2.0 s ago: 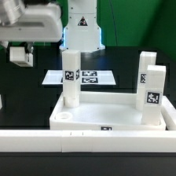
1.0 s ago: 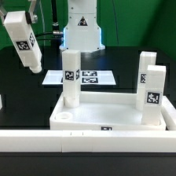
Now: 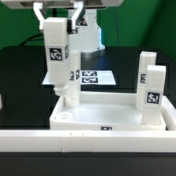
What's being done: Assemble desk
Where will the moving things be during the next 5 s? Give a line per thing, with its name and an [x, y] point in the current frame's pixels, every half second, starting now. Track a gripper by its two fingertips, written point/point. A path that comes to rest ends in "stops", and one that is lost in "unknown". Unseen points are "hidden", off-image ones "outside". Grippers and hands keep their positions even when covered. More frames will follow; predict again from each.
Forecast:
white table leg: [57, 54] [66, 57] [39, 59] [56, 75] [63, 83] [62, 88] [59, 90] [57, 90] stops
white tabletop with attached legs: [108, 114] [108, 114] [108, 114] [108, 114] [108, 114] [107, 113] [105, 114] [103, 114] stops
gripper: [53, 33]/[71, 33] [58, 35]/[76, 35] [31, 39]/[48, 39] [47, 55]/[64, 55] [55, 63]/[71, 62] [54, 68]/[70, 68] [50, 69]/[67, 70] [40, 69]/[75, 71] [39, 69]/[76, 71] [39, 61]/[76, 59] [39, 66]/[75, 61]

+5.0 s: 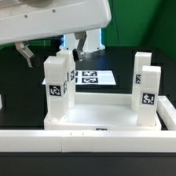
white table leg: [57, 90] [57, 90] [57, 90] [55, 90] [64, 92] [69, 94] [74, 95] stops
white tabletop with attached legs: [103, 114] [103, 114] [103, 114] [105, 115] [114, 116] [115, 117] stops
gripper: [39, 66]/[75, 61] [32, 67]/[68, 64] [34, 76]/[71, 76] [44, 76]/[60, 76] [55, 76]/[64, 80] [69, 78]/[68, 83] [76, 77]/[72, 86] [68, 78]/[87, 87] [62, 84]/[98, 87] [69, 84]/[85, 87] [74, 84]/[84, 88]

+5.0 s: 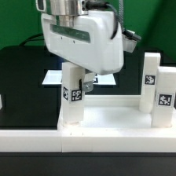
gripper: [74, 84]/[84, 88] [83, 86]/[81, 91] [67, 82]/[82, 89] [61, 84]/[87, 88] [54, 84]/[90, 86] [65, 84]/[79, 86] [71, 83]/[76, 88] [78, 84]/[72, 91] [66, 82]/[82, 90] [56, 82]/[88, 86] [59, 83]/[81, 84]

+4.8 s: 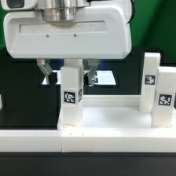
gripper: [52, 83]/[89, 84] [62, 83]/[77, 85] [68, 83]/[71, 87] [74, 83]/[69, 88] [67, 81]/[82, 89] [55, 81]/[86, 85] [53, 82]/[83, 83] [60, 82]/[74, 84] [67, 81]/[67, 86] [71, 80]/[65, 86] [72, 80]/[64, 85]

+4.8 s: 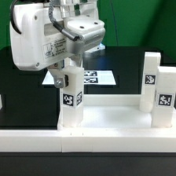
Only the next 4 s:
gripper: [72, 80]/[64, 85] [69, 78]/[66, 89] [63, 79]/[75, 88] [55, 81]/[85, 86] [63, 82]/[75, 85] [67, 81]/[69, 86] [72, 81]/[67, 86] [77, 76]/[66, 86] [92, 39]/[82, 42]

